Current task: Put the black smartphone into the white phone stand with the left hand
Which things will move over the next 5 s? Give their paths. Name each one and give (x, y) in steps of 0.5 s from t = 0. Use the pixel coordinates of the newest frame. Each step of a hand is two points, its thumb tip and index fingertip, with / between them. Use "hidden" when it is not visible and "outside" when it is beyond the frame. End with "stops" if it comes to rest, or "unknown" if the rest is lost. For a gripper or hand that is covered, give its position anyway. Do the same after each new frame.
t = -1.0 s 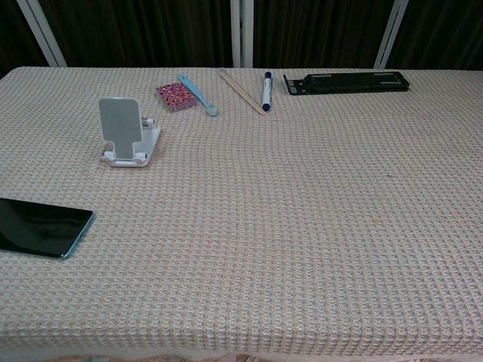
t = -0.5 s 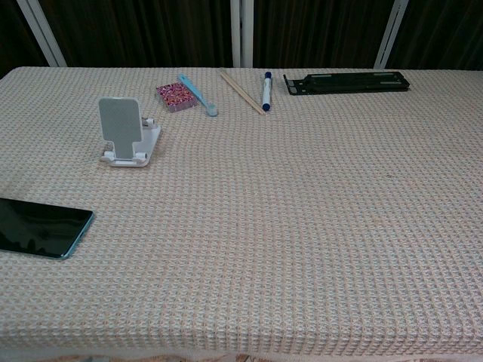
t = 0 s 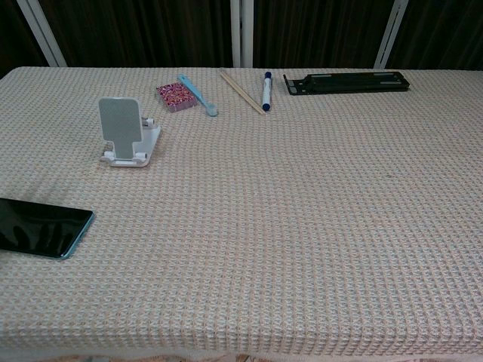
black smartphone: (22, 227) (22, 227) (22, 227) (22, 227) (23, 226) (29, 224) (31, 223) (29, 213) (18, 179) (25, 86) (66, 71)
left robot hand: outside (0, 230)/(46, 170) (0, 238)/(50, 176) (0, 242)/(55, 180) (1, 244)/(57, 181) (3, 244)/(58, 180) (4, 244)/(54, 189) (8, 235)/(35, 192) (0, 201)/(18, 155) (7, 100)/(26, 56) (42, 77)/(78, 53)

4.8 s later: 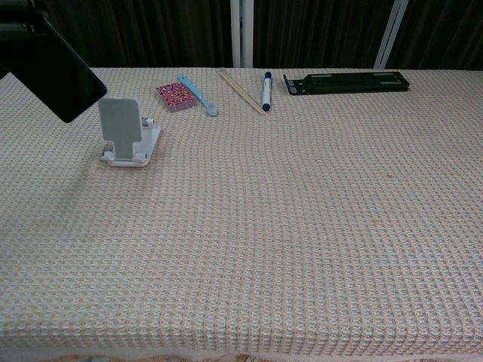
black smartphone: (43, 63) (101, 82) (122, 84) (132, 83) (120, 92) (111, 102) (116, 91) (111, 96) (108, 101) (113, 105) (124, 102)
left robot hand: (17, 69)/(51, 36) (81, 89)/(117, 78) (102, 96)/(133, 86) (112, 97)/(141, 88) (101, 104)/(130, 96) (92, 113)/(120, 105) (97, 103)/(125, 95) (92, 107)/(120, 98) (90, 112)/(118, 104) (93, 118)/(122, 111) (98, 116)/(136, 113)

